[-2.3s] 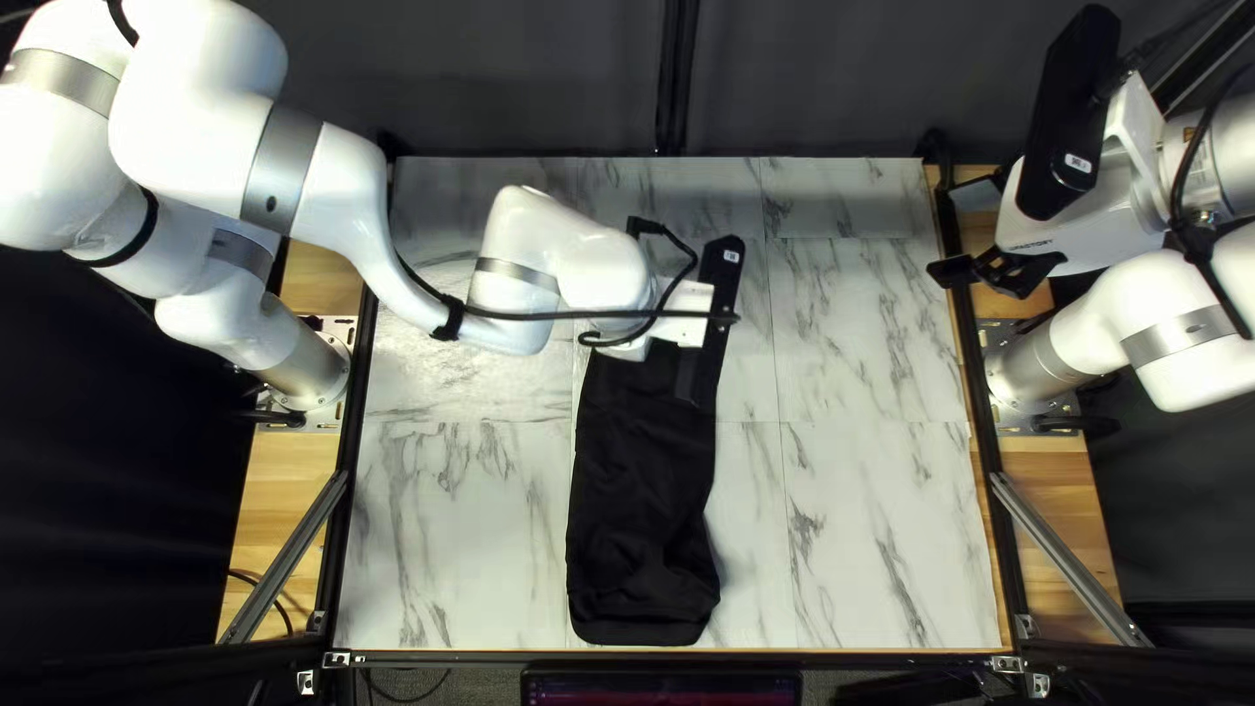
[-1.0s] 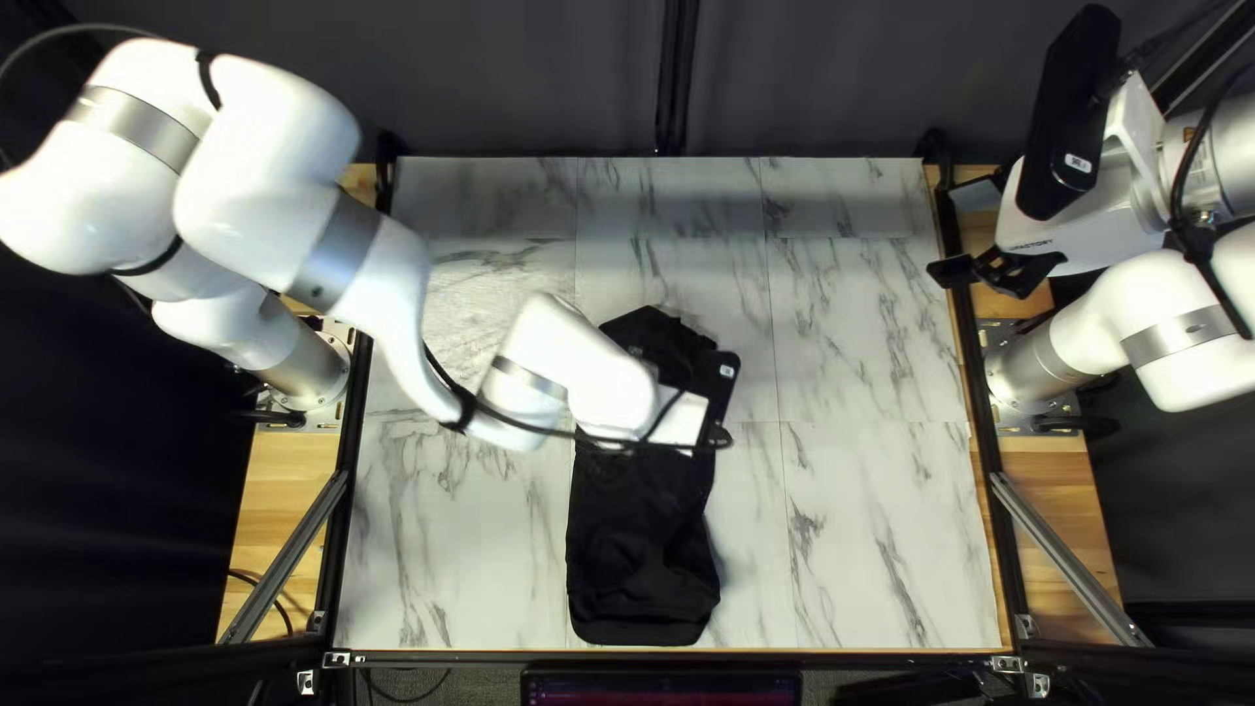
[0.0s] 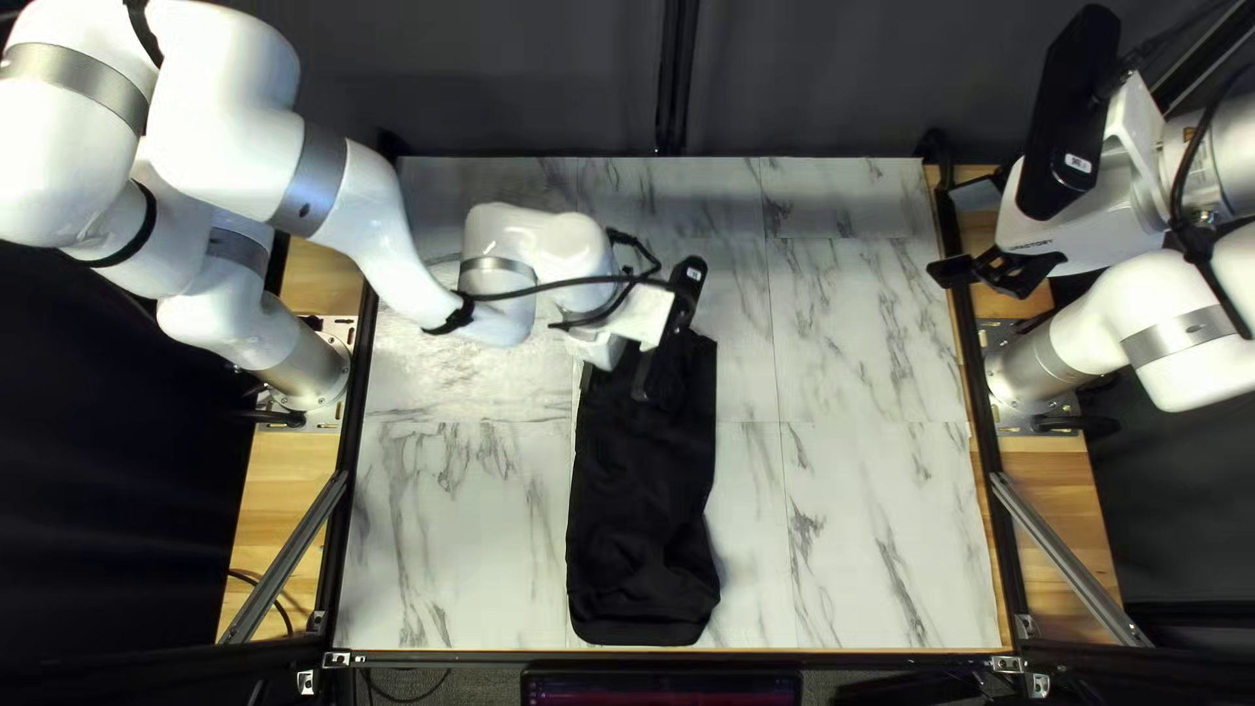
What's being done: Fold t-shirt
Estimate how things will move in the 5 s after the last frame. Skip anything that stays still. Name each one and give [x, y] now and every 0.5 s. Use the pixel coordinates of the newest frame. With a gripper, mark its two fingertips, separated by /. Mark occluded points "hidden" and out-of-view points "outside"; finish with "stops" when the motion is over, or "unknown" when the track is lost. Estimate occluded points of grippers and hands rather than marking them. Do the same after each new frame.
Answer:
left gripper: [639, 306]/[612, 373] [654, 316]/[625, 381] [669, 325]/[638, 388] [688, 342]/[653, 402] [672, 339]/[637, 400] [648, 330]/[618, 395] [653, 334]/[625, 396] [651, 335]/[624, 398] [640, 340]/[619, 397] [631, 358]/[624, 379] [637, 369]/[635, 379]

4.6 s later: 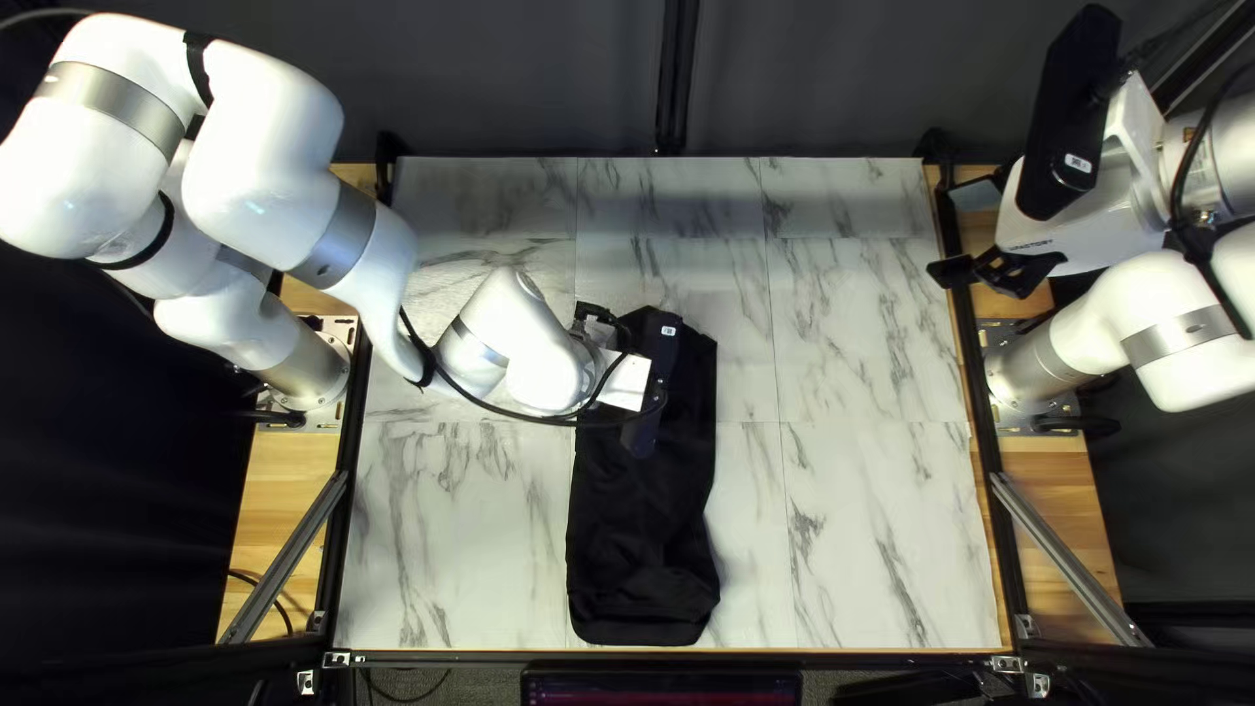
left gripper: [630, 363]/[625, 375] [639, 370]/[637, 380] [653, 382]/[651, 391] [650, 376]/[644, 407] [606, 364]/[601, 427] [596, 361]/[593, 430] [601, 362]/[598, 430] [607, 372]/[601, 440] [610, 380]/[602, 448] [611, 393]/[607, 438] [631, 396]/[627, 430]

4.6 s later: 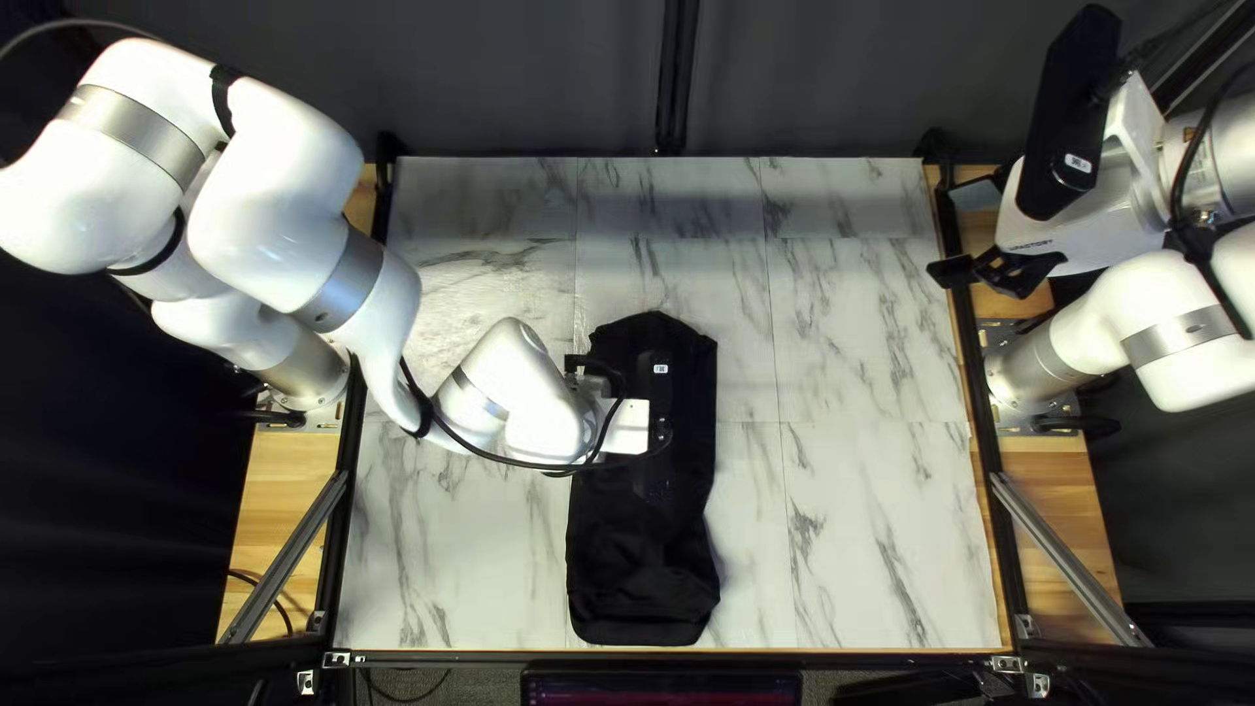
left gripper: [612, 396]/[608, 435] [635, 396]/[632, 428] [659, 396]/[655, 421] [647, 392]/[642, 431] [623, 386]/[618, 446] [619, 375]/[615, 443] [631, 369]/[627, 437] [663, 364]/[658, 432] [668, 365]/[657, 433] [651, 366]/[639, 422] [648, 404]/[643, 422]

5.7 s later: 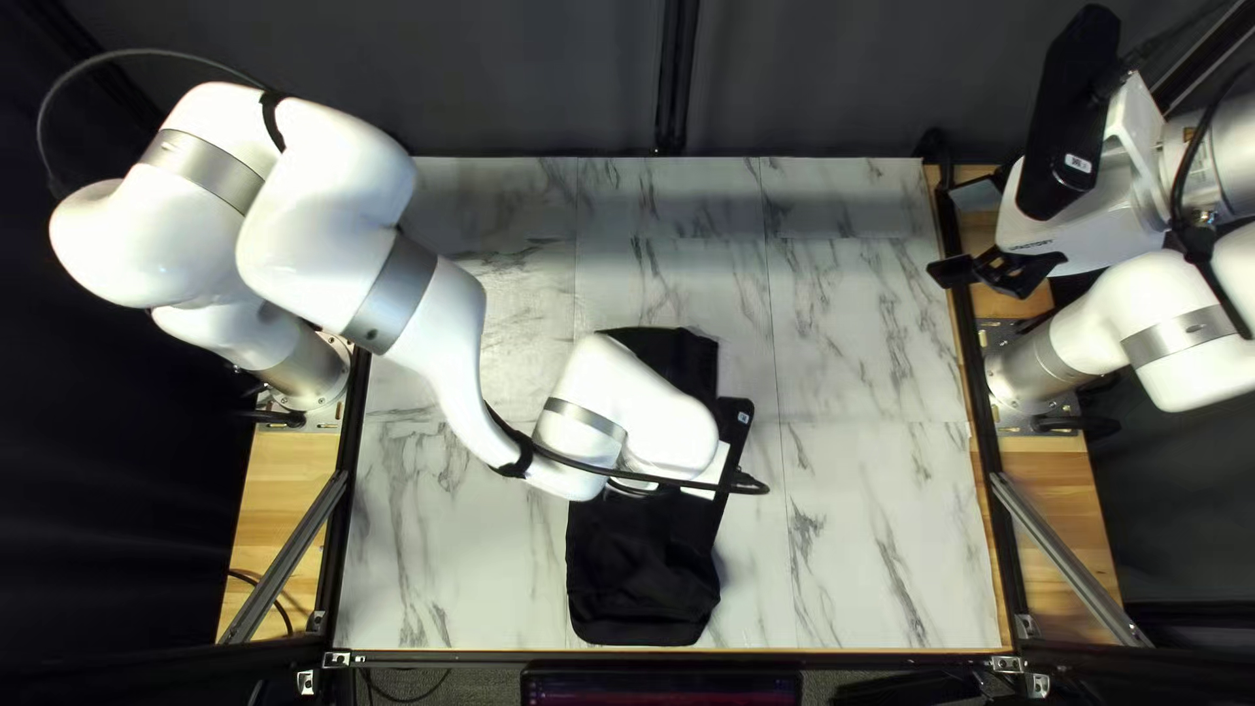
left gripper: [643, 461]/[641, 471] [599, 406]/[595, 415] [521, 291]/[514, 295] [488, 240]/[480, 242] [491, 233]/[483, 235] [507, 249]/[499, 252] [517, 259]/[507, 264] [525, 266]/[514, 273] [533, 273]/[520, 282] [577, 275]/[537, 323] [610, 288]/[554, 344]

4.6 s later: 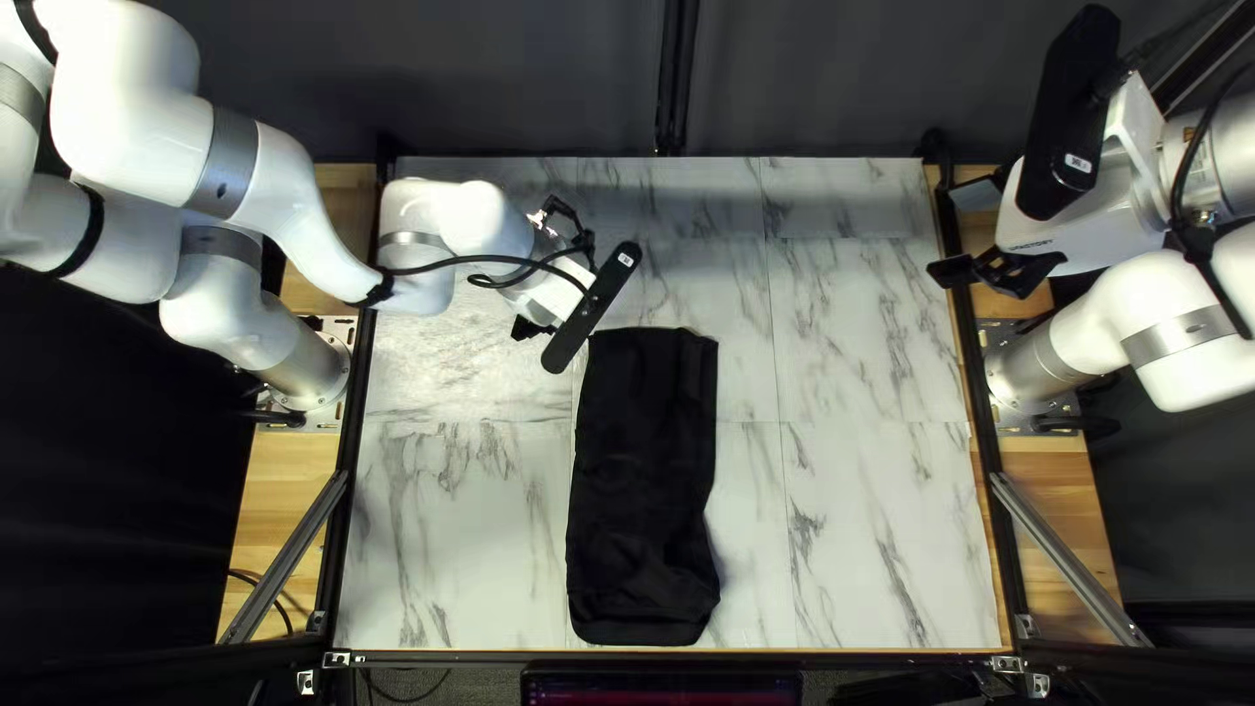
left gripper: [592, 275]/[543, 337] [617, 293]/[558, 347] [625, 308]/[565, 361] [633, 325]/[576, 374] [630, 329]/[578, 377] [621, 335]/[585, 368] [613, 341]/[592, 360] [606, 339]/[599, 347] [618, 311]/[593, 333] [635, 281]/[578, 329] [622, 242]/[558, 296]

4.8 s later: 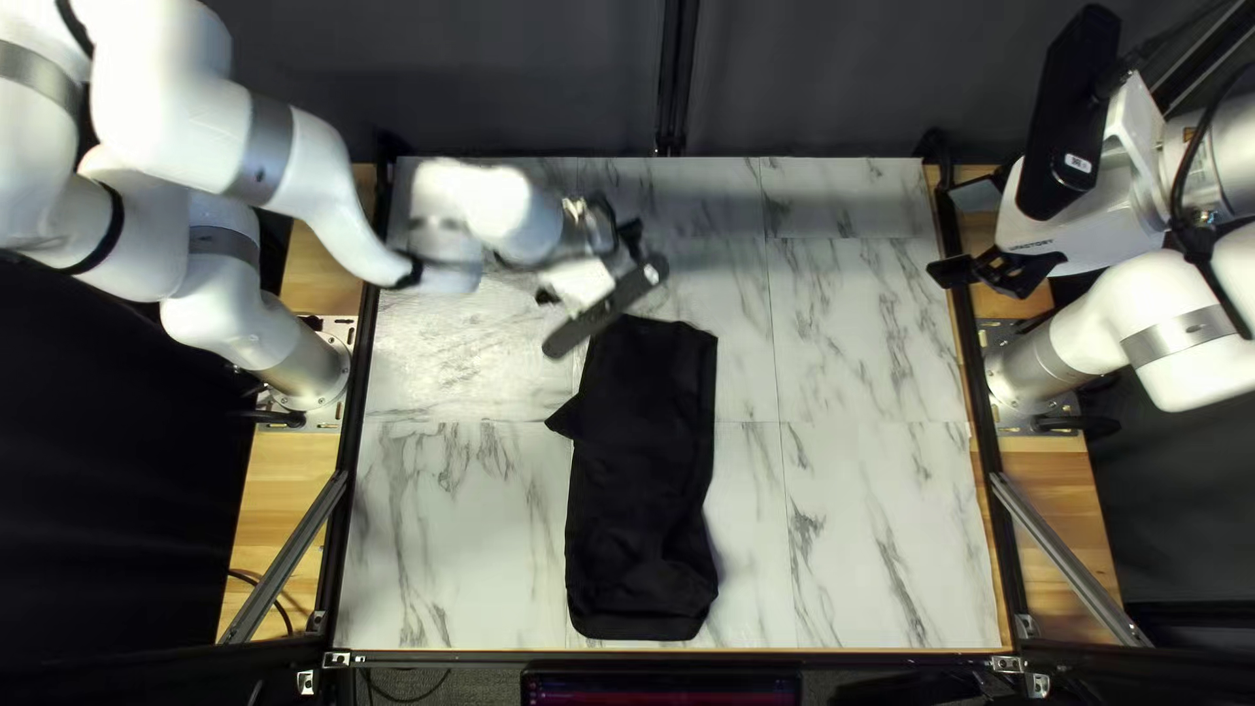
left gripper: [637, 255]/[571, 308] [599, 223]/[539, 279] [559, 201]/[504, 265] [508, 215]/[456, 298] [476, 206]/[436, 293] stops
right gripper: [947, 192]/[928, 269] [947, 192]/[928, 269] [947, 192]/[928, 269] [947, 192]/[928, 269] [947, 192]/[928, 269] [947, 192]/[928, 269] [876, 223]/[859, 301] [777, 286]/[771, 359] [771, 289]/[768, 360] [729, 298]/[737, 369] [726, 296]/[733, 365]

